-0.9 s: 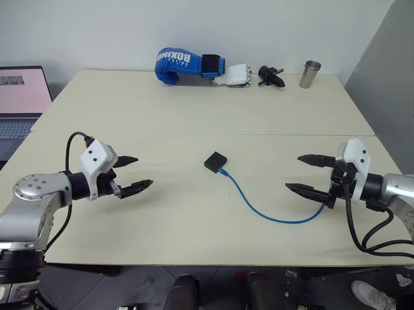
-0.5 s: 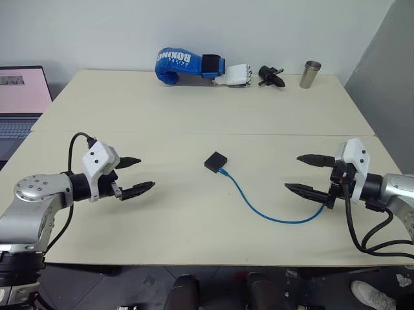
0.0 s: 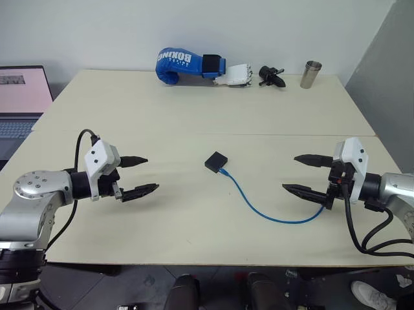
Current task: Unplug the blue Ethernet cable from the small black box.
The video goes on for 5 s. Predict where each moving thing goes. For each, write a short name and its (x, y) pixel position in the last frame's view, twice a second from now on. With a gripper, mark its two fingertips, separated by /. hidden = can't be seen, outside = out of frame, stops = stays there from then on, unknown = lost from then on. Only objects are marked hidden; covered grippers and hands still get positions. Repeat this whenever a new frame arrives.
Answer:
small black box: (215, 162) (215, 162) (215, 162) (214, 160) (206, 154) (199, 156) (198, 158) (198, 159) (201, 162) (207, 160) (209, 161)
left gripper: (148, 160)/(159, 185) (156, 162)/(165, 188) (164, 164)/(172, 190) (169, 165)/(176, 191) (171, 164)/(180, 181) (187, 159)/(192, 164) (196, 161)/(199, 164) (199, 164)/(202, 165) (201, 166)/(203, 168) (206, 164)/(208, 169) (208, 166)/(210, 171)
right gripper: (294, 158)/(282, 185) (268, 161)/(257, 182) (241, 165)/(232, 179) (223, 167)/(217, 174) (218, 161)/(215, 165) (214, 160)/(213, 166) (214, 161)/(213, 168) (213, 162)/(213, 168) (220, 158)/(219, 183) (225, 160)/(219, 184) (223, 159)/(216, 178)

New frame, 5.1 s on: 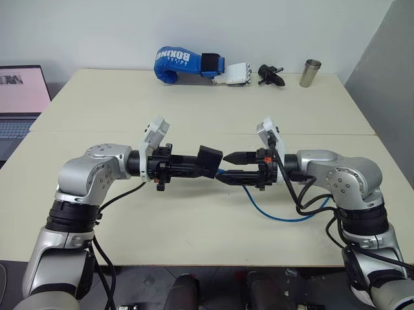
small black box: (209, 162) (209, 163) (209, 163) (209, 164) (206, 164) (200, 161) (194, 152) (194, 146) (174, 141) (151, 144) (153, 147)
blue Ethernet cable: (282, 199) (282, 200) (282, 200) (282, 201) (283, 202) (288, 205) (298, 204) (312, 197) stops
left gripper: (208, 167)/(210, 171) (208, 167)/(210, 172) (208, 168)/(210, 172) (208, 168)/(210, 173) (205, 168)/(207, 173) (198, 166)/(201, 170) (192, 157)/(195, 161) (193, 150)/(196, 153) (175, 144)/(179, 147) (151, 145)/(157, 148) (140, 139)/(152, 144)
right gripper: (223, 158)/(215, 176) (222, 161)/(214, 179) (221, 164)/(215, 178) (219, 169)/(215, 178) (222, 172)/(219, 178) (231, 174)/(228, 179) (246, 170)/(242, 174) (264, 150)/(254, 156) (254, 141)/(240, 155) (229, 143)/(215, 165) (236, 143)/(221, 165)

